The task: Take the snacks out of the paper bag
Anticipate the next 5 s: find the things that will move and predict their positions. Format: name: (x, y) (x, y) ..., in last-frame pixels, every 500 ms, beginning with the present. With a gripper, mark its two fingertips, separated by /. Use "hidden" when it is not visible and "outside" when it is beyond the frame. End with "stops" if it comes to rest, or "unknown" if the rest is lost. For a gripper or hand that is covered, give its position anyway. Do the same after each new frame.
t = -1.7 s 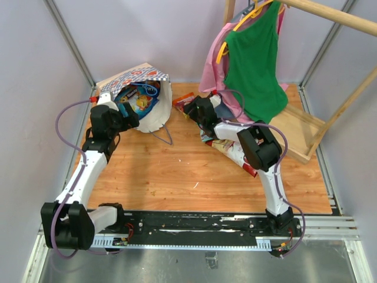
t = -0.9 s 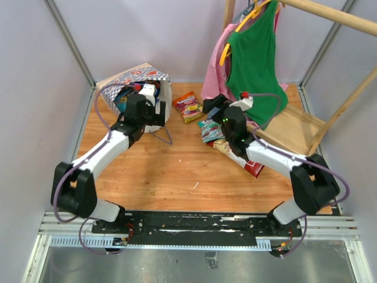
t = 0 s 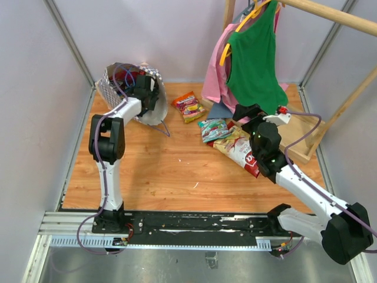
checkered paper bag: (132, 93) (132, 94) (132, 94) (134, 96) (135, 99) (137, 100) (134, 98) (133, 95) (129, 90) (125, 79) (123, 71)
light blue Slendy snack bag: (132, 97) (132, 97) (133, 96) (134, 100) (139, 106) (148, 112) (167, 124) (181, 137) (188, 145) stops
pink-red snack bag: (128, 80) (129, 79) (129, 79) (128, 87) (127, 95) (127, 97) (126, 98) (126, 87) (127, 80) (128, 73) (128, 68)
robot's left gripper: (134, 102)/(149, 105) (134, 108)/(148, 114) (131, 104)/(143, 109) (138, 107)/(138, 107) (145, 109)/(145, 109) (147, 113)/(147, 113) (163, 116)/(163, 116) (184, 135)/(184, 135) (185, 137)/(203, 146) (188, 129)/(189, 130) (182, 146)/(182, 146)
robot's right gripper: (238, 105)/(254, 115) (241, 107)/(255, 118) (242, 108)/(256, 119) (242, 108)/(256, 120) (242, 109)/(256, 121) (241, 110)/(255, 122) (238, 113)/(252, 124) (237, 113)/(252, 125) (231, 111)/(247, 120) (229, 113)/(239, 117) (199, 134)/(200, 134)

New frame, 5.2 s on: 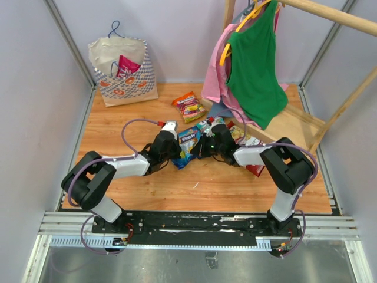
robot's left gripper: (180, 149)/(180, 149) (175, 147)/(175, 147) (156, 128)/(174, 128) (101, 95)/(120, 84) (78, 77)/(97, 66) (80, 91)/(99, 80) (92, 73)/(115, 68) (82, 59)/(96, 54) (75, 46)/(76, 45) (72, 44)/(74, 43) (77, 34)/(80, 33)
robot's right gripper: (190, 152)/(190, 152) (190, 152)/(190, 152) (192, 137)/(205, 134) (193, 139)/(207, 136) (195, 139)/(209, 135) (196, 138)/(209, 134) (192, 140)/(204, 136) (191, 142)/(204, 137) (190, 143)/(202, 138) (189, 144)/(202, 140) (193, 144)/(206, 139)

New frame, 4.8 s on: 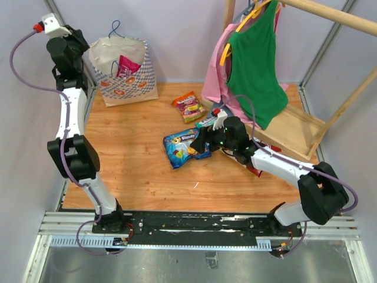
checkered paper bag: (123, 71) (123, 71) (123, 71) (123, 71) (124, 77) (128, 92) (131, 105) (131, 107) (132, 108) (133, 107) (143, 103)
dark blue Burts crisp bag: hidden hidden hidden hidden hidden hidden (143, 106) (143, 107) (143, 108) (144, 108) (151, 106)
pink-red snack bag: (128, 68) (128, 68) (128, 68) (128, 68) (128, 72) (129, 82) (130, 90) (130, 93) (130, 95) (131, 97) hidden
robot's left gripper: (75, 32)/(78, 30) (75, 33)/(83, 29) (95, 42)/(106, 39) (96, 66)/(106, 62) (98, 80)/(103, 77) (112, 106)/(114, 104) (123, 141)/(125, 140) (126, 142)/(128, 141) (127, 143)/(128, 142) (128, 144)/(130, 142) (137, 129)/(138, 127)
robot's right gripper: (190, 145)/(203, 140) (194, 145)/(207, 139) (193, 147)/(206, 141) (192, 147)/(205, 141) (191, 147)/(204, 141) (191, 148)/(204, 142) (173, 124)/(189, 118) (158, 120)/(174, 114) (155, 111)/(166, 107) (164, 112)/(164, 111) (179, 116)/(179, 116)

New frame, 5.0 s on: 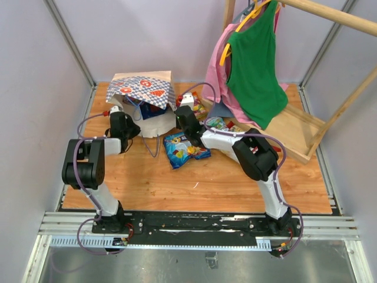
dark blue Burts crisp bag: (152, 106) (157, 104) stops
robot's left gripper: (137, 128)/(139, 127) (135, 133)/(144, 129) (136, 131)/(147, 124) (153, 122)/(159, 114) (157, 110)/(168, 103) (147, 118)/(161, 111) (148, 118)/(159, 109) (148, 114)/(158, 106) (151, 109)/(158, 103) (153, 107)/(157, 105) (154, 107)/(154, 107)

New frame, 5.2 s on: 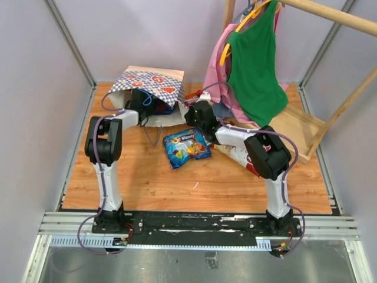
checkered paper bag: (149, 97) (155, 99) (155, 102) (154, 105) stops
dark blue Burts crisp bag: (159, 104) (159, 114) (152, 118) (148, 125) (163, 141) (174, 148) (182, 156) (189, 170) (194, 173) (197, 176) (197, 176)
robot's left gripper: (152, 109)/(152, 109) (148, 109)/(148, 109) (136, 101)/(136, 101) (140, 112)/(140, 112) (159, 133)/(159, 133) (169, 136)/(169, 136) (178, 143)/(178, 143) (181, 158)/(181, 158) (181, 163)/(187, 161) (157, 120)/(173, 119) (144, 147)/(158, 142)

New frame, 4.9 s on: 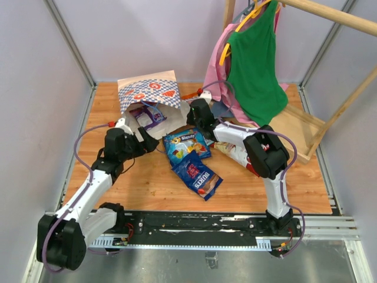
checkered paper bag: (152, 105) (151, 104) (150, 104) (149, 103) (147, 102) (146, 101) (145, 101) (147, 103) stops
robot's left gripper: (143, 146)/(158, 141) (150, 141)/(160, 135) (145, 134)/(154, 128) (141, 131)/(150, 124) (133, 124)/(142, 116) (133, 123)/(139, 118) (136, 118)/(136, 118) (135, 112)/(135, 112) (141, 122)/(151, 112) (141, 123)/(148, 113) (138, 124)/(145, 112)
robot's right gripper: (188, 115)/(188, 115) (188, 115)/(188, 115) (188, 116)/(188, 116) (186, 114)/(186, 114) (180, 118)/(180, 118) stops

